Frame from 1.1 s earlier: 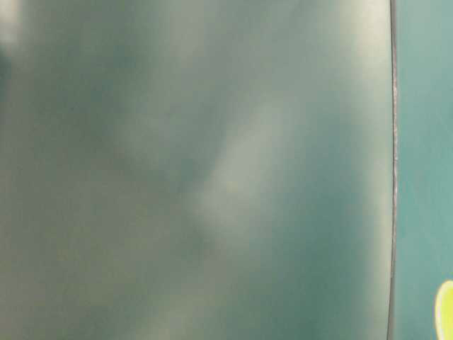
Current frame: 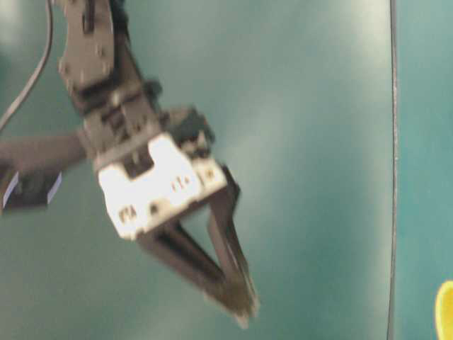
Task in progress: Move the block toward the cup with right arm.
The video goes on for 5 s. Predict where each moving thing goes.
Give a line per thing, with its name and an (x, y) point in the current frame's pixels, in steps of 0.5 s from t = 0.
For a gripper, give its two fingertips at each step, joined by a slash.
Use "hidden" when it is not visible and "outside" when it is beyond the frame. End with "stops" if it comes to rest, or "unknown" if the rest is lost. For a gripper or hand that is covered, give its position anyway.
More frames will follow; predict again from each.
robot's right gripper: (222, 316)/(230, 297) outside outside outside outside outside outside outside outside outside outside

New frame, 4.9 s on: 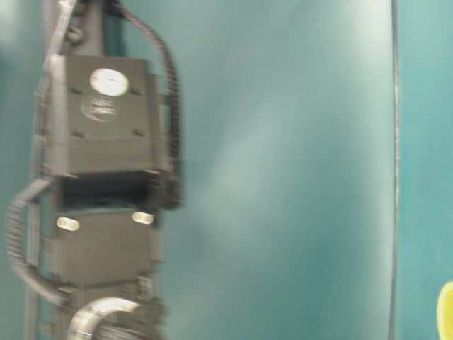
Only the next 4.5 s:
orange block: hidden hidden hidden hidden (335, 338) (341, 327) (340, 320) stops
robot's right gripper: outside outside outside outside outside outside/(312, 321) outside/(320, 302) outside/(316, 309) stops

